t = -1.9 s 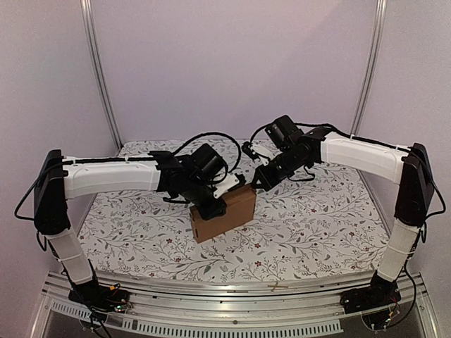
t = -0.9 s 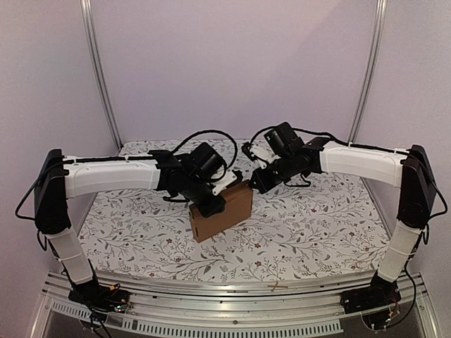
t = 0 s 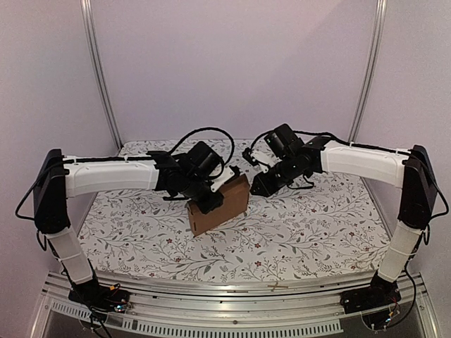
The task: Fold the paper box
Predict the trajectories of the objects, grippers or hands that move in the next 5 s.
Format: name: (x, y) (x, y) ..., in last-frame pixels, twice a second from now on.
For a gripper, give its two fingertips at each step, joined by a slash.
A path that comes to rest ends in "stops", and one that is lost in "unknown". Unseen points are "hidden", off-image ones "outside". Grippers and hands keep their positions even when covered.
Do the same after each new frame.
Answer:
robot's left gripper: (214, 197)/(220, 204) (215, 196)/(220, 203) (216, 196)/(221, 203) (216, 196)/(221, 203) (215, 196)/(220, 202) (214, 189)/(222, 199) (195, 163)/(208, 172) (188, 190)/(196, 201) (185, 192)/(190, 202) (190, 197)/(194, 204) (193, 201)/(195, 206)
robot's right gripper: (253, 191)/(256, 189) (246, 171)/(251, 169) (248, 179)/(250, 178) stops

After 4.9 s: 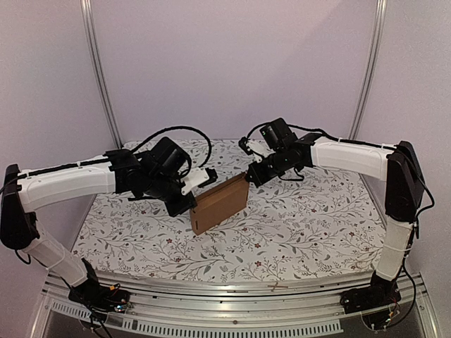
robot's left gripper: (192, 200)/(195, 206) (195, 199)/(198, 204) (183, 183)/(189, 194) (186, 198)/(189, 207) (190, 202)/(193, 209) (191, 202)/(194, 209) (190, 187)/(196, 195) (198, 193)/(203, 199) (191, 188)/(197, 196) (190, 197)/(194, 205) (192, 200)/(196, 208)

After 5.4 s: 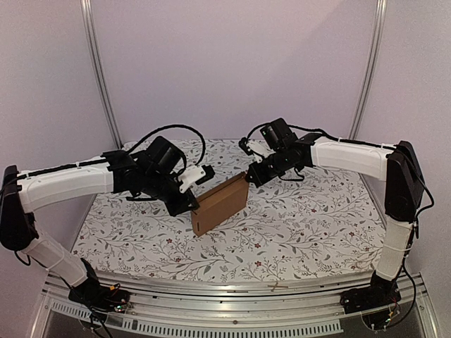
brown cardboard box: (220, 204) (220, 204) (220, 204) (221, 205) (221, 206) (221, 206) (221, 206) (224, 207) (229, 213) stops
robot's left gripper: (195, 202)/(198, 208) (197, 202)/(199, 206) (199, 201)/(202, 206) (202, 205)/(205, 210) (203, 206)/(206, 211) (206, 208)/(209, 215) (210, 210)/(213, 217) (210, 210)/(213, 217) (207, 214)/(209, 221) (198, 196)/(206, 208) (194, 212)/(210, 218)
robot's right gripper: (247, 179)/(248, 179) (247, 179)/(247, 179) (247, 179)/(247, 179) (247, 179)/(247, 179) (246, 179)/(246, 179) (244, 178)/(244, 178) (242, 176)/(242, 176) (247, 179)/(251, 176) (260, 159)/(264, 156) (264, 185)/(267, 178) (263, 203)/(267, 194)

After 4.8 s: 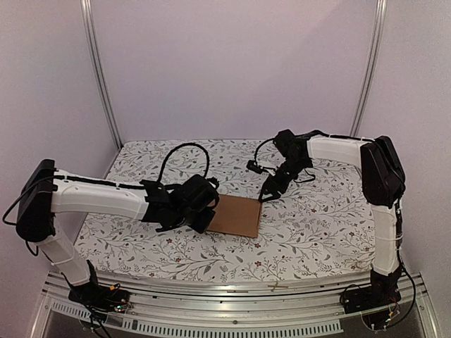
brown cardboard box: (230, 215) (230, 215) (230, 215) (227, 217) (225, 215) (225, 211) (229, 196) (227, 194) (222, 198) stops
robot's left gripper: (196, 209)/(209, 217) (189, 207)/(205, 210) (182, 206)/(197, 209) (175, 213)/(191, 218) (165, 226)/(180, 229) (173, 242)/(185, 241) (192, 238)/(203, 235) (187, 214)/(200, 210) (185, 192)/(198, 188) (194, 202)/(201, 199) (195, 199)/(197, 197)
robot's right gripper: (260, 200)/(265, 193) (272, 227)/(271, 211) (255, 186)/(259, 176) (249, 203)/(250, 202) (250, 202)/(250, 202) (251, 201)/(251, 201) (255, 205)/(256, 205) (254, 204)/(256, 204) (253, 200)/(256, 200) (253, 198)/(256, 198) (260, 191)/(263, 192)

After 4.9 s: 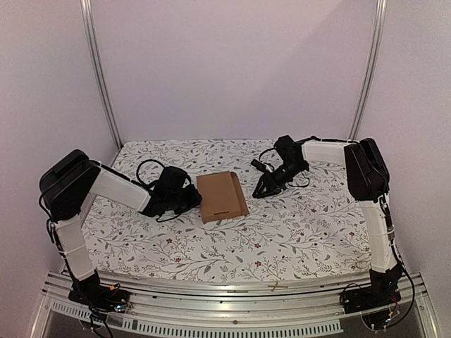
brown cardboard box: (221, 196) (217, 196) (184, 190) (186, 189) (209, 195) (223, 205) (228, 210) stops
robot's left gripper: (197, 199)/(200, 197) (192, 200)/(193, 199) (184, 209)/(185, 208) (186, 207)/(188, 206) (206, 215)/(208, 214) (224, 232)/(227, 231) (223, 232)/(229, 231) (203, 189)/(217, 192) (196, 171)/(202, 173) (201, 176)/(206, 179) (204, 179)/(207, 181)
robot's right gripper: (255, 195)/(258, 196) (261, 188)/(265, 189) (239, 187)/(243, 188) (201, 198)/(205, 199) (219, 212)/(222, 213) (237, 226)/(240, 226) (243, 221)/(247, 221) (255, 204)/(259, 203) (274, 194)/(275, 185) (269, 208)/(269, 196) (263, 216)/(262, 204)

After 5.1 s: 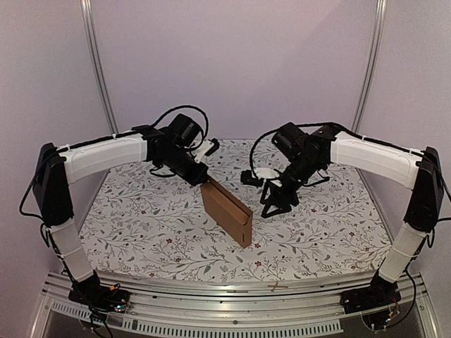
robot's right gripper: (263, 217)/(262, 204) (256, 218)/(255, 208) (254, 216)/(253, 206) (253, 217)/(252, 207) (253, 217)/(252, 207) (257, 207)/(256, 195) (259, 205)/(259, 192) (259, 209)/(258, 197) stops

